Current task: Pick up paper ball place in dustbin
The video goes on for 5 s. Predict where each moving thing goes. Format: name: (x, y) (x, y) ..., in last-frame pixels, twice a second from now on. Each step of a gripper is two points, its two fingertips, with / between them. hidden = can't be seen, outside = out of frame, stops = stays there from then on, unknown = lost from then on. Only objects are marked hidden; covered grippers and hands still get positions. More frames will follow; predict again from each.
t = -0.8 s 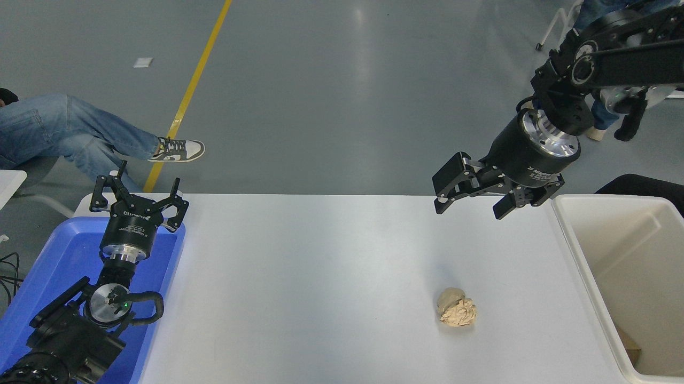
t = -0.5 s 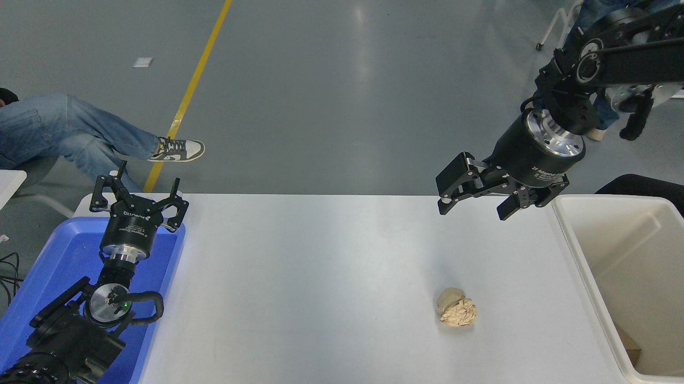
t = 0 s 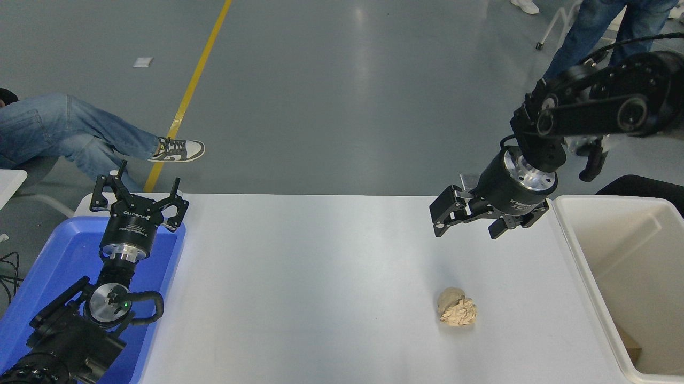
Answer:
crumpled brown paper ball: (456, 308) (456, 308) (456, 308) (453, 310) (466, 295) (517, 228) (536, 205) (619, 208) (672, 230) (659, 272) (635, 291)
robot's right gripper: (443, 230)/(494, 232) (441, 271)/(486, 271) (440, 298)/(481, 297) (447, 302)/(447, 302) (462, 282)/(462, 282) (507, 218)/(507, 218) (528, 190)/(528, 190) (621, 182)/(621, 182) outside (661, 262)/(661, 262) (618, 270)/(665, 290)

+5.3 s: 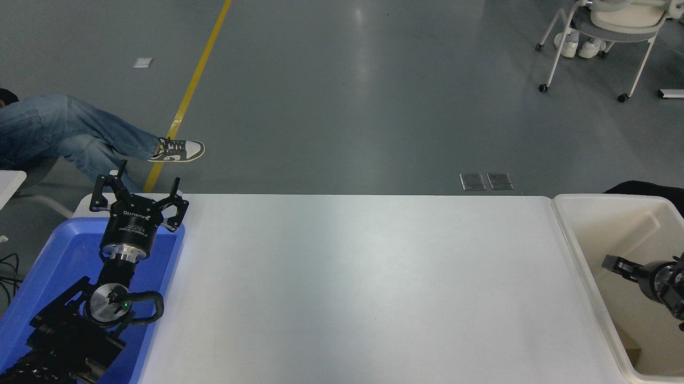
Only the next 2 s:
robot's right gripper: (617, 266)/(664, 287) (561, 219)/(605, 230) (453, 223)/(499, 230) (387, 218)/(441, 220) unknown

